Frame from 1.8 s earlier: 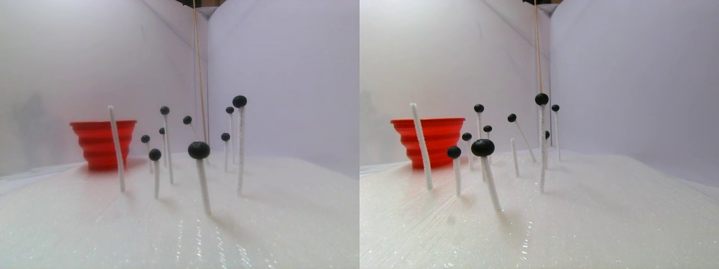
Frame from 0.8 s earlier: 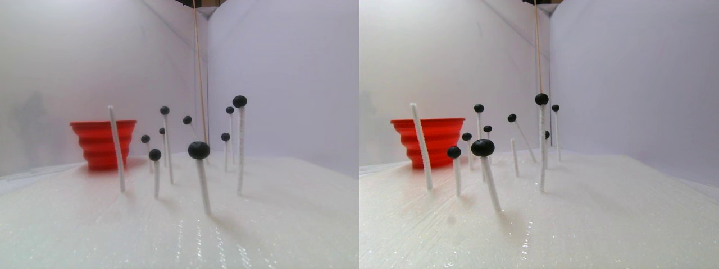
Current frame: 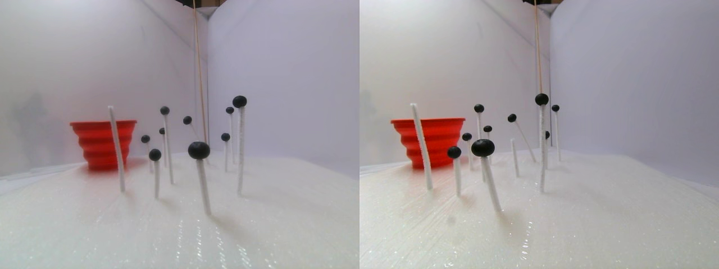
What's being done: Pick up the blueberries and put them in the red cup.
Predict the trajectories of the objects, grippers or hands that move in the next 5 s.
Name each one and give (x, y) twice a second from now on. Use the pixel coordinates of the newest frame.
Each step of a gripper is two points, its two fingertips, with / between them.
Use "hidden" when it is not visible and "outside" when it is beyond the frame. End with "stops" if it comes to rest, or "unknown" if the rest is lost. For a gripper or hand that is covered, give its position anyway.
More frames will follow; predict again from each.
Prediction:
black gripper with pink tips: outside outside outside outside (183, 19)/(221, 12) (195, 35)/(234, 28) (214, 52)/(252, 45) (221, 65)/(256, 58) (222, 79)/(257, 73) (218, 91)/(252, 86) (220, 100)/(253, 95)

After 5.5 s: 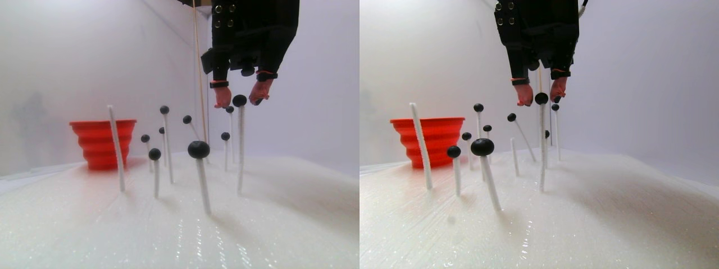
large dark blueberry: (239, 101) (242, 101) (243, 101) (236, 88) (218, 73) (191, 66) (165, 63) (144, 63) (129, 73) (117, 84) (111, 85)
black gripper with pink tips: (224, 108)/(255, 103) (228, 108)/(255, 104) (230, 108)/(255, 105) (224, 96)/(248, 92) (206, 80)/(229, 76) (180, 73)/(203, 70) (153, 69)/(175, 68) (133, 68)/(154, 67) (118, 78)/(140, 77) (106, 89)/(127, 87) (101, 90)/(121, 89)

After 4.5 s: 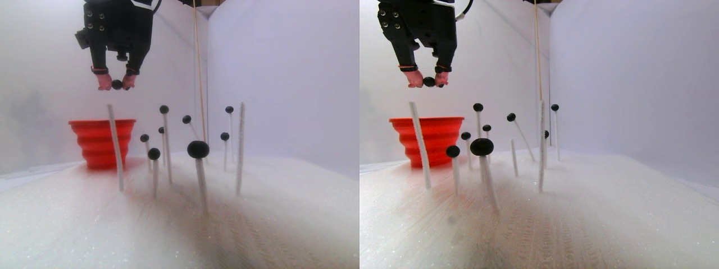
black gripper with pink tips: (106, 89)/(127, 87) (101, 90)/(121, 89) (94, 91)/(116, 90) (93, 97)/(114, 97) (93, 102)/(115, 102) (99, 101)/(123, 100) (102, 97)/(126, 96) (113, 91)/(136, 90) (118, 82)/(142, 81) (122, 72)/(147, 72) (132, 70)/(157, 70)

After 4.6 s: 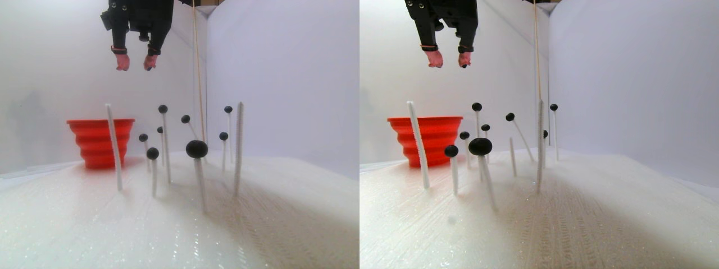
black gripper with pink tips: (124, 69)/(148, 69) (134, 70)/(160, 70) (145, 71)/(171, 70) (152, 76)/(178, 75) (152, 87)/(178, 85) (150, 97)/(176, 95) (149, 104)/(174, 102) (151, 109)/(175, 107) (151, 114)/(175, 112) stops

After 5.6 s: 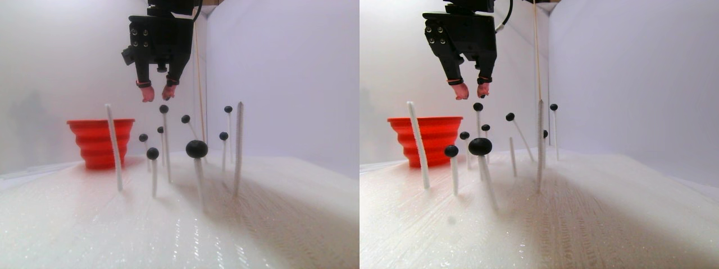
small dark blueberry: (164, 109) (163, 109) (161, 109) (162, 109) (162, 109) (163, 108) (162, 105) (157, 98) (147, 91) (129, 90) (115, 94)
black gripper with pink tips: (148, 100)/(166, 99) (149, 102)/(171, 100) (152, 105)/(174, 103) (149, 111)/(172, 109) (150, 114)/(171, 112) (154, 114)/(172, 112) (153, 111)/(171, 108) (147, 104)/(166, 102) (138, 96)/(157, 95) (120, 95)/(140, 94) (106, 98)/(125, 97)

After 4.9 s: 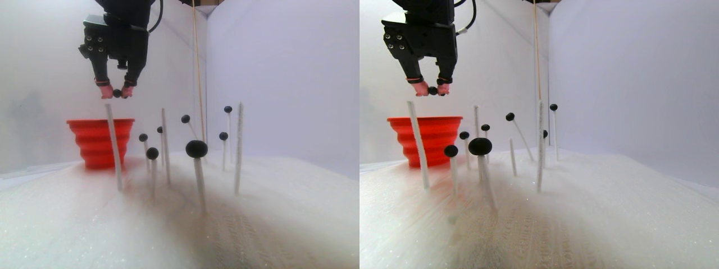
black gripper with pink tips: (108, 98)/(127, 96) (101, 100)/(119, 99) (98, 105)/(116, 104) (94, 110)/(115, 109) (94, 112)/(116, 111) (98, 109)/(120, 108) (108, 107)/(129, 106) (121, 106)/(142, 105) (134, 106)/(154, 104) (146, 107)/(166, 105) (152, 112)/(171, 109)

